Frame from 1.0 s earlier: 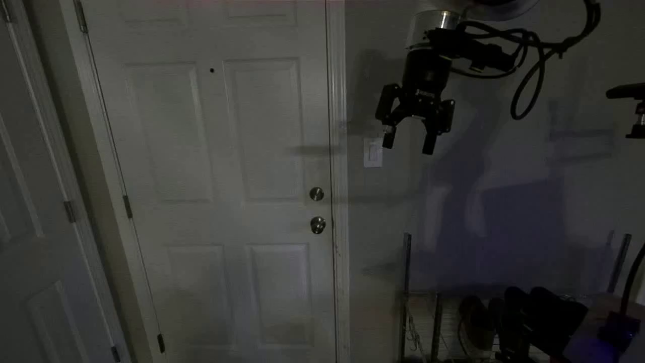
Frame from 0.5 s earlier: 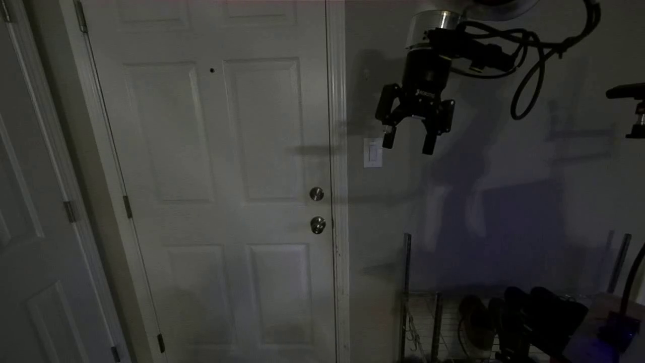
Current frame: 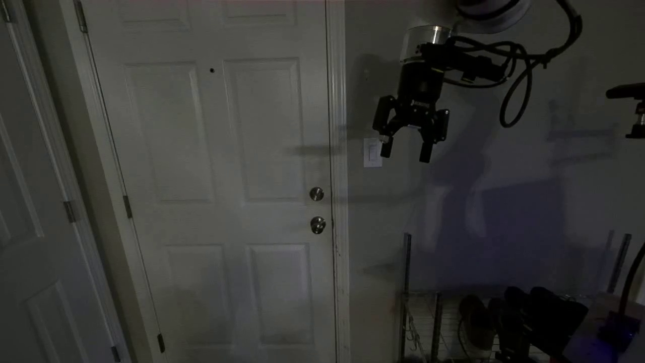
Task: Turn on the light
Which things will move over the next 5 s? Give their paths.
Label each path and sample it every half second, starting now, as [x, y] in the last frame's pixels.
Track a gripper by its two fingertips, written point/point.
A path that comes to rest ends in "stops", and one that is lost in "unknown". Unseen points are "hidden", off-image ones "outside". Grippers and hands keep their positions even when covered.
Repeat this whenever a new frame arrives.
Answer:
gripper: [423, 161]/[386, 157] [397, 178]/[379, 176] [372, 180]/[371, 180] [368, 177]/[366, 177] [373, 167]/[371, 167] [373, 161]/[372, 162] [373, 160]/[371, 160] [370, 154]/[369, 154] [374, 151]/[373, 151] stops

